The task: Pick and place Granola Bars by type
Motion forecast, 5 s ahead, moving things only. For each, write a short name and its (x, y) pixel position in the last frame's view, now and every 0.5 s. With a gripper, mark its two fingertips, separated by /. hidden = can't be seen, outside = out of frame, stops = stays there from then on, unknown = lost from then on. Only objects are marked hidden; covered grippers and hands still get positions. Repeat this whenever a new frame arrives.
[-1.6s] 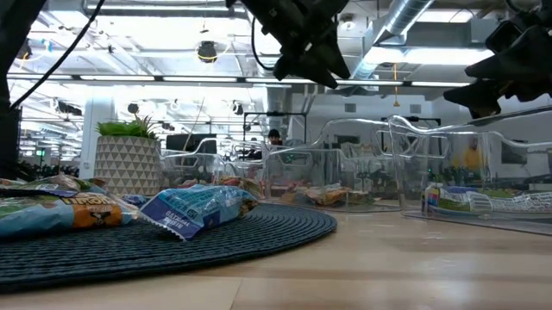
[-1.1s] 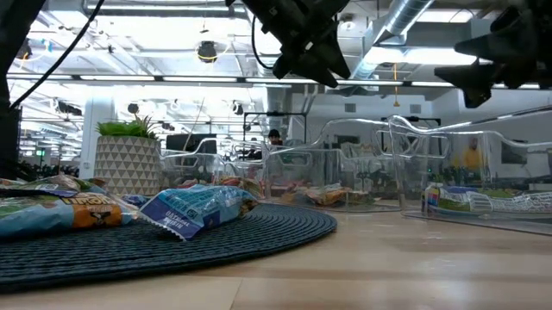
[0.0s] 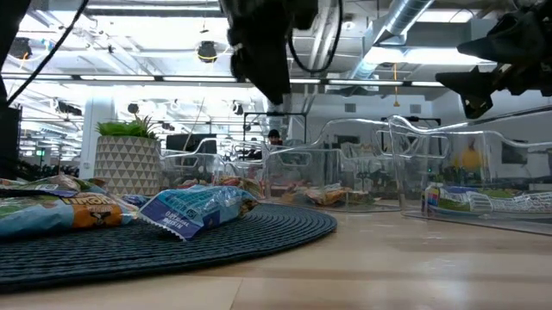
blue oatmeal raisin bar: (198, 209) (198, 209) (198, 209) (198, 209) (201, 209) (208, 208) hidden hidden (429, 10) (448, 30) (473, 75)
round dark woven placemat: (129, 236) (129, 236) (129, 236) (129, 236) (130, 236) (131, 236) (136, 237) (142, 239) stops
robot's left gripper: (281, 104)/(287, 94) (217, 78)/(232, 60) (202, 112)/(224, 102) (199, 190)/(229, 186) (203, 219)/(233, 221) (219, 220)/(236, 221) (327, 155)/(337, 150) outside outside (447, 29)/(453, 24) (490, 64)/(496, 61)

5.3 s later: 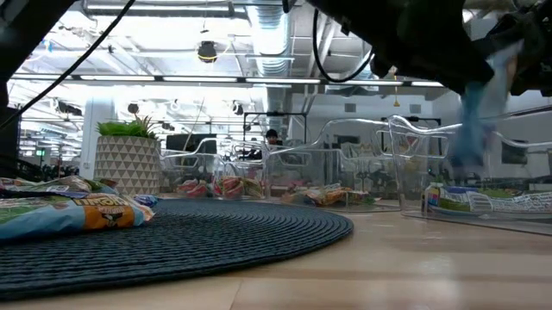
blue oatmeal raisin bar: (485, 108) (523, 197) stops
orange and green granola bar: (43, 192) (43, 192) (43, 192) (43, 192) (43, 192) (43, 192) (43, 192) (43, 192) (43, 192) (68, 177) (100, 158)
Quaker Chewy granola bar: (60, 217) (60, 217) (60, 217) (60, 217) (60, 217) (60, 217) (60, 217) (60, 217) (60, 217) (66, 218) (73, 220)
blue and purple granola bar: (89, 195) (89, 195) (89, 195) (89, 195) (89, 195) (89, 195) (89, 195) (89, 195) (89, 195) (108, 195) (133, 194)
robot's left gripper: (477, 78)/(490, 74) (468, 64)/(489, 53) (437, 33)/(456, 19) (369, 84)/(383, 76) (329, 74)/(340, 69) (240, 119)/(252, 108) (79, 144)/(99, 136) (16, 150)/(44, 143) (23, 185)/(50, 180) (23, 205)/(49, 201) (37, 203)/(43, 202)

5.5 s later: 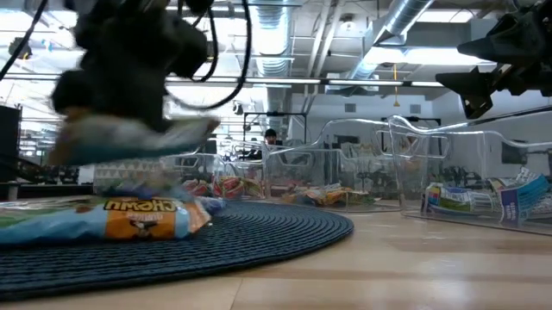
orange and green granola bar: (131, 139) (248, 92) (315, 72) (312, 101) (310, 143) (311, 173) (318, 183) (321, 187) stops
robot's left gripper: (154, 138)/(156, 136) (294, 71)/(296, 68) (310, 62)/(312, 59) (322, 97)/(322, 97) (316, 154)/(316, 154) (312, 163)/(313, 163) (326, 117)/(334, 113) outside outside outside outside

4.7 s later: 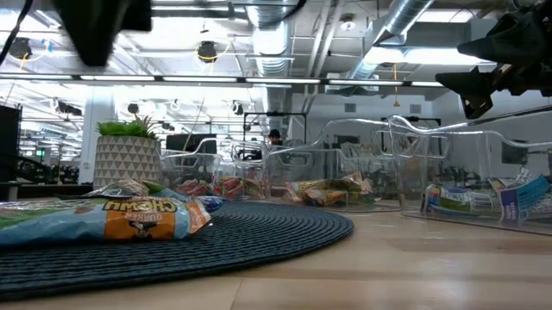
Quaker Chewy granola bar: (79, 221) (79, 221) (80, 221) (81, 221) (85, 220) (111, 188) (198, 123) (337, 65) (336, 103) (326, 148) (323, 183)
blue and purple granola bar: (151, 201) (151, 201) (151, 201) (151, 201) (151, 201) (160, 202) (166, 205) stops
round dark woven placemat: (145, 239) (145, 239) (145, 239) (145, 239) (145, 239) (151, 242) (160, 246) stops
robot's left gripper: (100, 61)/(86, 19) (8, 166)/outside (24, 166)/(1, 166) (35, 207)/(8, 221) (61, 214)/(52, 226) (61, 219)/(58, 222) (244, 85)/(246, 82) (344, 64)/(346, 62) (328, 100)/(329, 99) (328, 139)/(329, 139) (320, 162)/(321, 162)

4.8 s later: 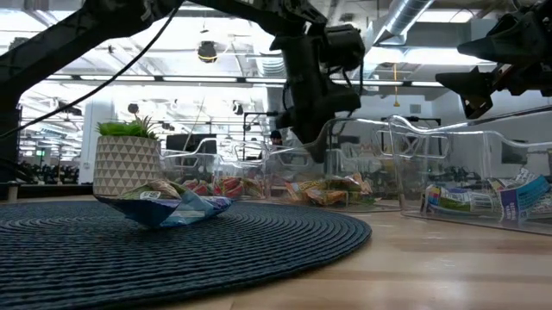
blue and purple granola bar: (166, 205) (166, 205) (166, 205) (166, 205) (166, 205) (167, 206) (175, 206) (209, 204) (334, 105) hidden (461, 2)
robot's left gripper: (320, 161)/(321, 161) (322, 138)/(326, 138) (330, 56)/(343, 42) (221, 71)/(250, 59) (139, 152)/(185, 150) (151, 209)/(199, 212) (159, 213)/(194, 216) (185, 213)/(199, 214) (324, 134)/(337, 124) outside outside

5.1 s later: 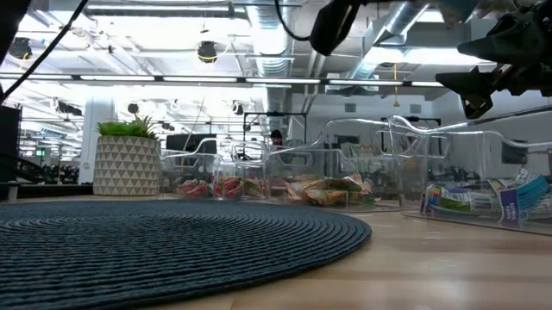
blue and purple granola bar: (461, 2) (491, 51) (489, 115) (455, 165) (448, 175) stops
robot's left gripper: outside (497, 38)/(510, 26) (468, 108)/(477, 104) (448, 117)/(468, 109) (478, 68)/(514, 40) (348, 88)/(364, 61) (174, 113)/(167, 92) (126, 92)/(104, 73) (118, 80)/(95, 65) (120, 64)/(98, 50) (133, 47)/(114, 34)

